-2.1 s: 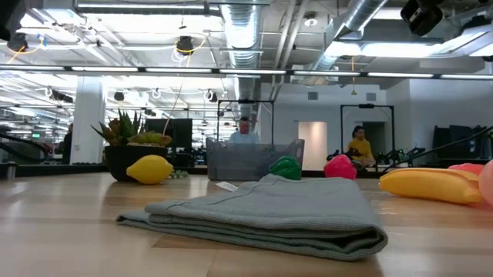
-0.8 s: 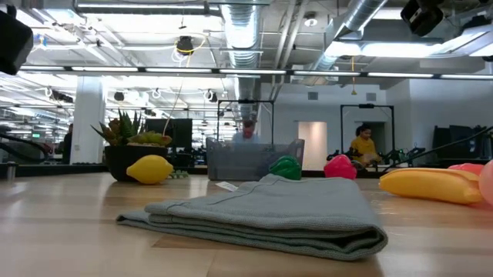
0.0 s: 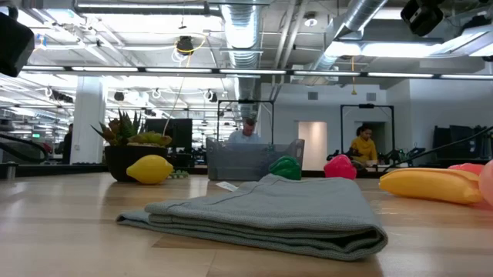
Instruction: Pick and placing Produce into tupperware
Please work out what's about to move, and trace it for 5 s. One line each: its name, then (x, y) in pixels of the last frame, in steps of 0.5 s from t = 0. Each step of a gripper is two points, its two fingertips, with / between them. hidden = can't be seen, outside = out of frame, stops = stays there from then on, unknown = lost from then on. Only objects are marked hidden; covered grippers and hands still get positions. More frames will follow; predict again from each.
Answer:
light green toy fruit: hidden hidden hidden hidden hidden (70, 99) (139, 87) (181, 82) (213, 80) (224, 84) (230, 90)
robot's left gripper: outside outside outside outside outside (81, 108)/(86, 91) (146, 94)/(158, 82) (175, 97)/(189, 91) (207, 90)/(221, 87) (223, 88)/(234, 87) (226, 93)/(234, 94)

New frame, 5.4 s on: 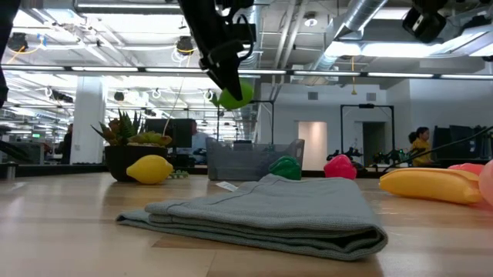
light green toy fruit: (235, 94) (236, 103) (235, 112) (236, 112) (238, 134) (243, 137) (245, 138) (246, 142) (247, 148) (247, 152) (247, 152)
robot's left gripper: (233, 97)/(238, 99) (234, 106)/(238, 106) (234, 115)/(237, 114) (236, 114)/(237, 113) (238, 137)/(239, 137) (243, 140)/(245, 140) (245, 141)/(247, 141) (245, 141)/(248, 140) (245, 151)/(248, 150) stops
robot's right gripper: outside outside/(376, 11) outside/(354, 6) outside stops

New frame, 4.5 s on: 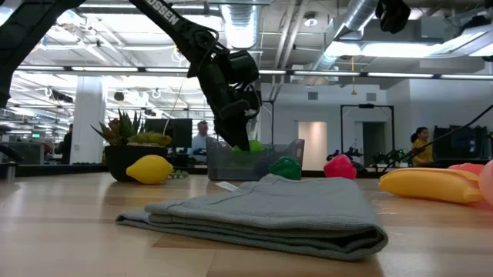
light green toy fruit: (247, 152) (247, 152) (247, 155) (245, 165) (243, 165) stops
robot's left gripper: (244, 154)/(248, 153) (244, 154)/(247, 153) (244, 154)/(248, 153) (245, 153)/(250, 152) (247, 141)/(251, 136) (252, 117)/(255, 109) (253, 100)/(256, 86) (239, 58)/(242, 41) (201, 5)/outside outside outside
robot's right gripper: outside outside outside outside (391, 5)/(384, 32) (403, 57)/(401, 75) (398, 96)/(401, 102) (381, 109)/(388, 112) (363, 118)/(367, 121) (365, 135)/(362, 141) (356, 144)/(355, 152)

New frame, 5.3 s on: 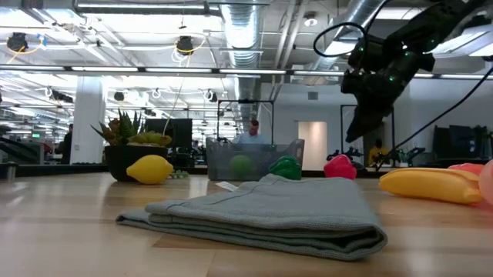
red toy bell pepper: (340, 168) (340, 168) (340, 168) (340, 168) (340, 168) (340, 168) (340, 168) (340, 168) (339, 168) (340, 167) (341, 154)
robot's right gripper: (349, 135)/(348, 142) (347, 131)/(344, 138) (347, 142)/(343, 148) (342, 147)/(339, 153) (343, 160)/(338, 166) (337, 161)/(334, 165) (342, 163)/(339, 168) (342, 165)/(339, 170) (343, 166)/(340, 170) (344, 166)/(342, 171) (344, 152)/(344, 158)

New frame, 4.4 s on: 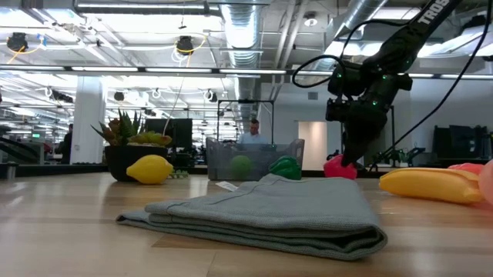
red toy bell pepper: (340, 168) (341, 156) (339, 139) (336, 121) (332, 103) (326, 90) (318, 86) (300, 84) (280, 95) (263, 114) (256, 132)
robot's right gripper: (344, 166)/(342, 171) (344, 154)/(343, 160) (341, 128)/(342, 136) (341, 106)/(342, 116) (336, 91)/(338, 103) (327, 80)/(328, 93) (322, 74)/(322, 88) (304, 76)/(306, 89) (281, 88)/(283, 101) (265, 108)/(269, 120) (257, 127)/(261, 138)

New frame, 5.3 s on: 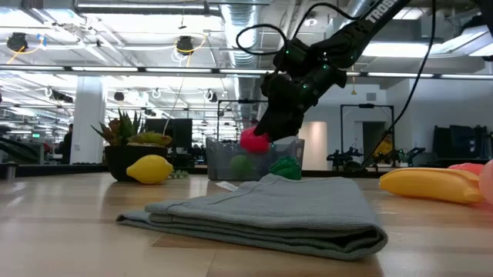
red toy bell pepper: (255, 141) (255, 142) (252, 154) (248, 162) (243, 163) (238, 164) stops
robot's left gripper: outside outside outside outside outside outside outside outside outside outside (146, 5)/(155, 8)
robot's right gripper: (256, 133)/(260, 143) (256, 134)/(261, 144) (257, 136)/(262, 145) (257, 136)/(262, 145) (253, 119)/(257, 130) (263, 98)/(262, 111) (285, 51)/(282, 69) (317, 23)/(311, 48) (336, 4)/(330, 33) outside/(354, 10) outside/(382, 14)

